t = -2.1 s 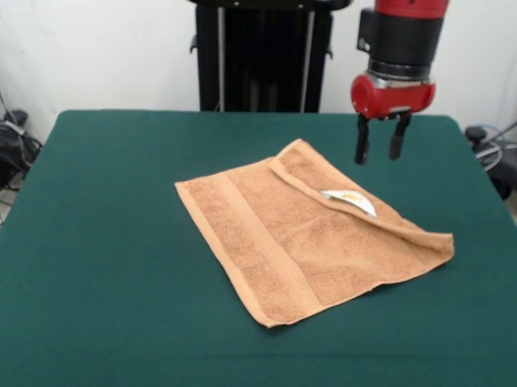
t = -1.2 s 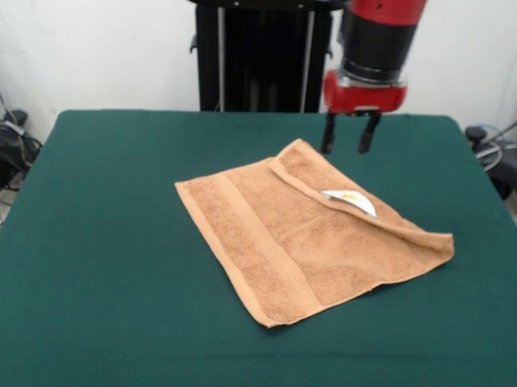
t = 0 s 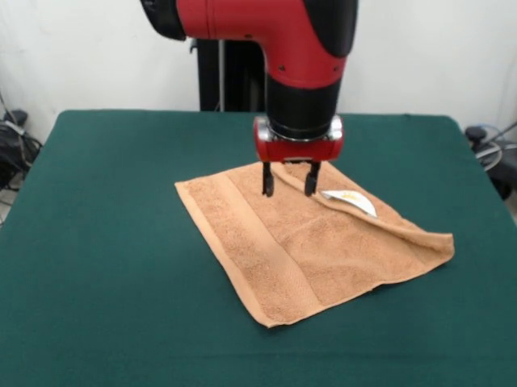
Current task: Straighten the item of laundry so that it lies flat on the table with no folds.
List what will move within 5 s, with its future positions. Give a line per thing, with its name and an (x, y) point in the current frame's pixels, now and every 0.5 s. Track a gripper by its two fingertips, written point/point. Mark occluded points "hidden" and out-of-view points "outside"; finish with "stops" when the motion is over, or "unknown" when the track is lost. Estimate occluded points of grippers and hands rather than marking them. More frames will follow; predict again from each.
gripper: (305, 192)/(275, 193) (321, 206)/(291, 209) (331, 212)/(300, 215) (325, 213)/(294, 217) (322, 222)/(288, 227) (291, 239)/(256, 247) (274, 272)/(240, 282) (296, 282)/(266, 295) (321, 276)/(293, 290) (330, 282)/(305, 295) (334, 286)/(309, 299)

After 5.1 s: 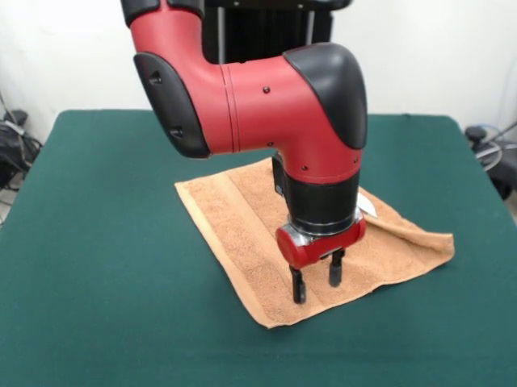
orange towel: (305, 232) (305, 232) (306, 234) (306, 234) (305, 232) (295, 231) (283, 245) (273, 258) (266, 270) (257, 276) (215, 281)
gripper: (334, 286)/(309, 299) (334, 286)/(309, 300) (322, 296)/(322, 296) (322, 296)/(322, 296) (319, 289)/(319, 289) (298, 269)/(298, 269) (270, 280)/(270, 280) (250, 293)/(250, 293) (241, 303)/(241, 303) (217, 277)/(217, 277) (177, 226)/(177, 226)

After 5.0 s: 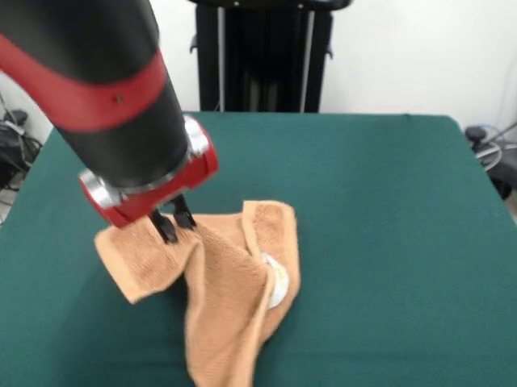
orange towel: (215, 281) (173, 287) (150, 307) (150, 316) stops
gripper: (176, 225)/(176, 225) (134, 207)/(134, 207) (160, 196)/(122, 217) (167, 194)/(130, 215) (182, 180)/(147, 201) (260, 177)/(230, 196) (303, 187)/(278, 203) (255, 202)/(227, 216) (244, 205)/(214, 218) (248, 211)/(218, 224) (256, 221)/(225, 233)

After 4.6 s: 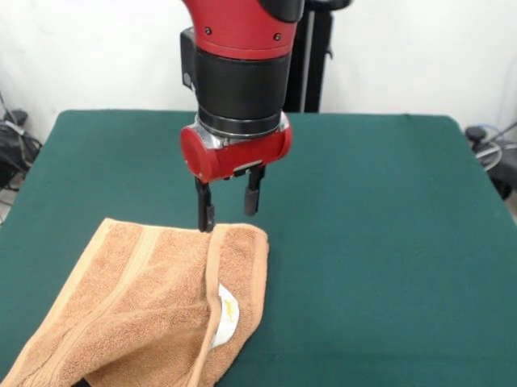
gripper: (246, 215)/(215, 227) (262, 220)/(232, 233) (274, 222)/(247, 235) (276, 216)/(250, 225) (331, 189)/(305, 192) (301, 187)/(272, 188) (218, 199)/(187, 198) (221, 212)/(190, 212) (248, 223)/(219, 225) (256, 237)/(228, 240) (255, 241)/(227, 245)

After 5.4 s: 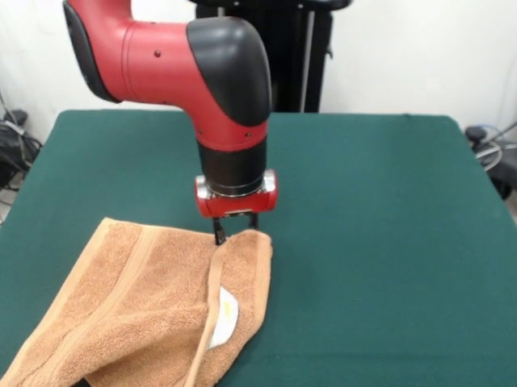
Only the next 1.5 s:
orange towel: (150, 317) (149, 316) (157, 309) (167, 298)
gripper: (244, 244)/(229, 246) (232, 246)/(232, 246) (236, 243)/(236, 243) (300, 210)/(300, 210)

